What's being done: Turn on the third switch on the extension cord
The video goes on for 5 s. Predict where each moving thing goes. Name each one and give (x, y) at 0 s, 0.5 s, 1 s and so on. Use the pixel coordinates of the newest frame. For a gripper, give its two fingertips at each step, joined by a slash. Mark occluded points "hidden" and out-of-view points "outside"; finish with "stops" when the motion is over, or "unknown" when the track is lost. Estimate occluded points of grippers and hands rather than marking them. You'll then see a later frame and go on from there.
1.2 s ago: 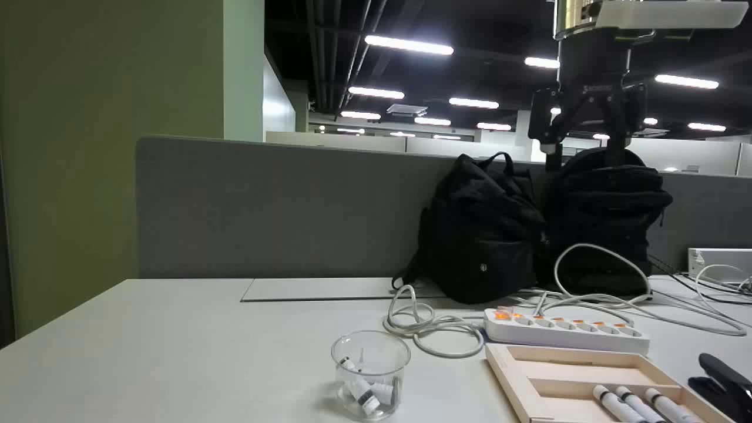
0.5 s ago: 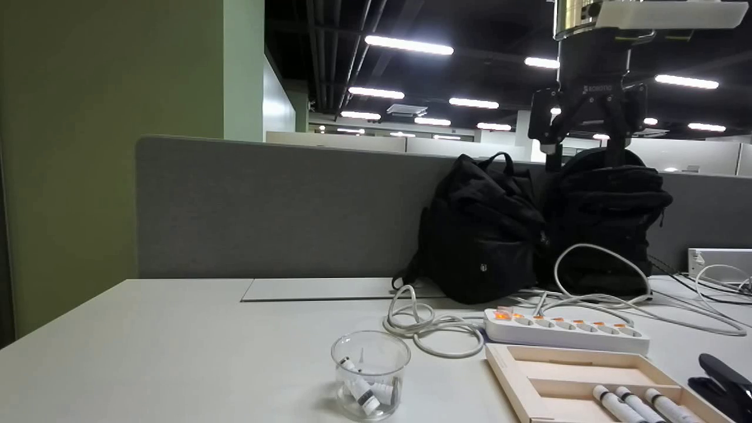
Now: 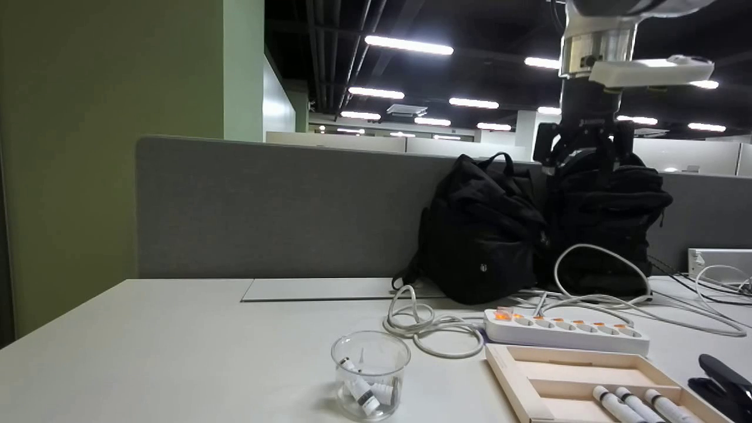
gripper: (601, 183)/(554, 187) (572, 225)/(553, 226) (560, 257)/(560, 257) (558, 255)/(557, 255) (549, 249)/(549, 249) (544, 257)/(544, 257) (544, 268)/(543, 268) (541, 269)/(540, 269) (542, 276)/(541, 276) (549, 309)/(549, 309) (548, 313)/(548, 313)

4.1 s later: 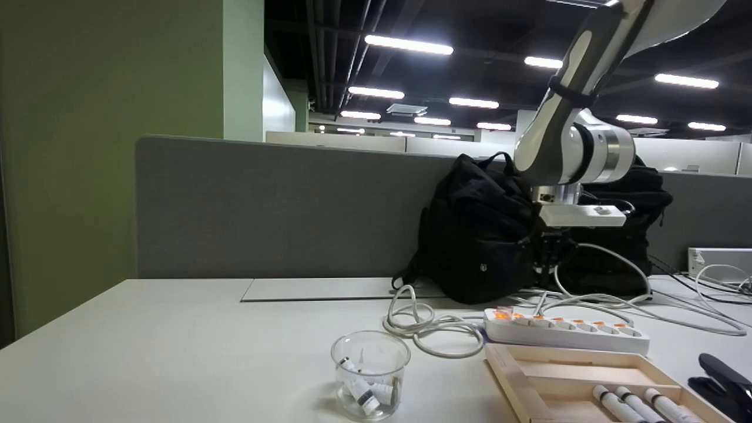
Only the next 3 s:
gripper: (542, 281)/(542, 281) (550, 311)/(549, 311) (548, 313)/(547, 313) (545, 314)/(544, 314) (546, 316)/(546, 316) (543, 313)/(543, 313) (532, 257)/(523, 256)

